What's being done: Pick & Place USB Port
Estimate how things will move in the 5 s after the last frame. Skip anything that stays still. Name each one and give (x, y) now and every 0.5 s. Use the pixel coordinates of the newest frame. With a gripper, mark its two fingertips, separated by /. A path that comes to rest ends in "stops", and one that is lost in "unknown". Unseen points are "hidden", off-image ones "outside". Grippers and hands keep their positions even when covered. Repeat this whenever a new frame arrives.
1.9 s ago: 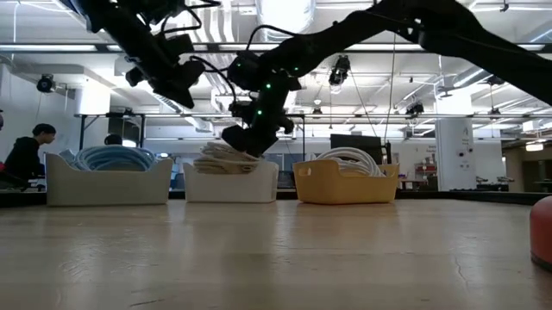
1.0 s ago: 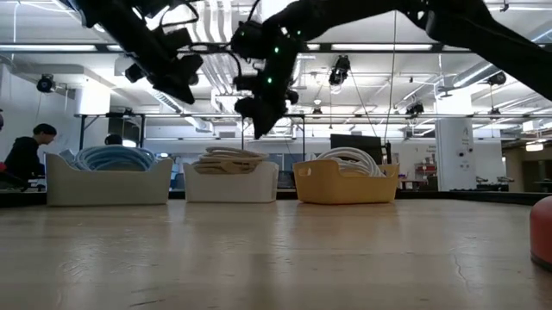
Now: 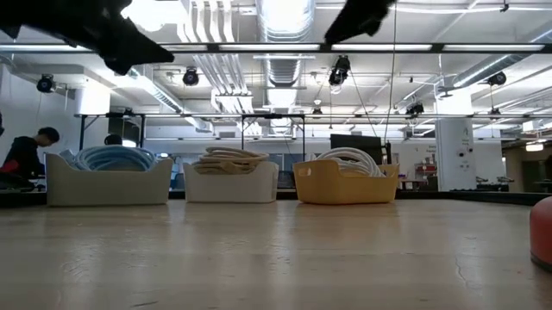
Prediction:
robot's left gripper: (167, 49)/(167, 49) (149, 52)/(149, 52) (131, 36)/(131, 36) (128, 48)/(128, 48) (130, 60)/(130, 60) (131, 67)/(131, 67) stops
robot's right gripper: (324, 41)/(325, 44) (402, 27)/(399, 33) (443, 36)/(438, 42) (452, 39)/(445, 45) (446, 59)/(440, 64) (445, 69)/(439, 73) stops

